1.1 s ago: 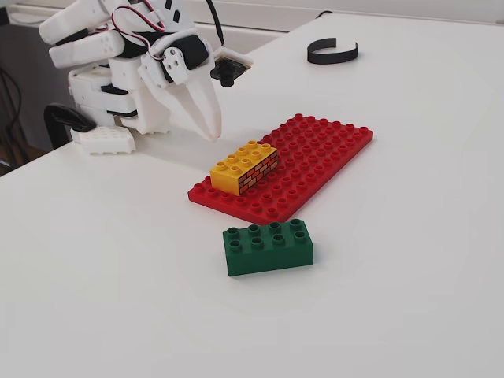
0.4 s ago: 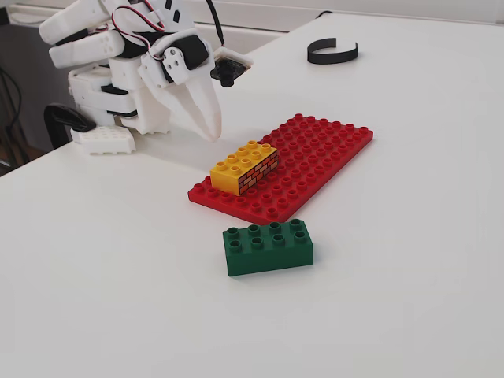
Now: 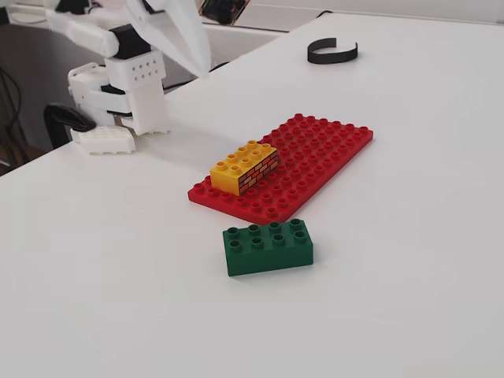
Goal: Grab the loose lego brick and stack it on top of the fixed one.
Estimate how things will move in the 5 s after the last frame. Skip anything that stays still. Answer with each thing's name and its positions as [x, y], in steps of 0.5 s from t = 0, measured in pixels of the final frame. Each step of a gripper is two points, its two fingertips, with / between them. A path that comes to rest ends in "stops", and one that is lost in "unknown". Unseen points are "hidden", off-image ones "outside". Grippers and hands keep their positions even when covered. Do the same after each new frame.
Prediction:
green lego brick: [268, 248] [268, 248] [268, 248] [268, 248] [266, 243] [270, 191] [302, 60] [266, 101] [237, 135] [242, 143] [244, 147]
white robot gripper: [200, 77]/[206, 75] [235, 110]/[241, 114] [250, 180]/[254, 195] [244, 216]/[249, 244] [239, 242]/[243, 277] [242, 192]/[251, 217] [266, 67]/[302, 80] [235, 106]/[270, 122] [211, 138]/[245, 157] [214, 145]/[250, 165] [215, 147]/[262, 171]

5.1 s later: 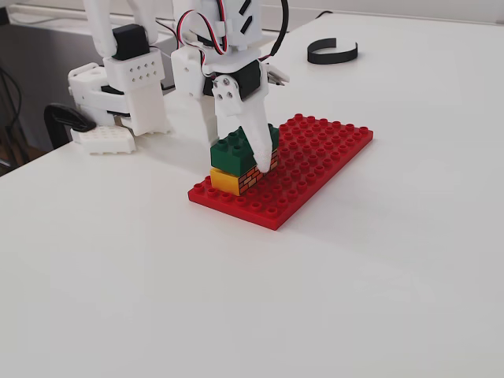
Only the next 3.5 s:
white robot gripper: [215, 147]/[265, 172] [215, 143]/[274, 164] [217, 101]/[268, 110] [217, 28]/[227, 22] [217, 91]/[224, 85] [215, 131]/[221, 126] [210, 138]/[216, 133] [205, 145]/[210, 141]

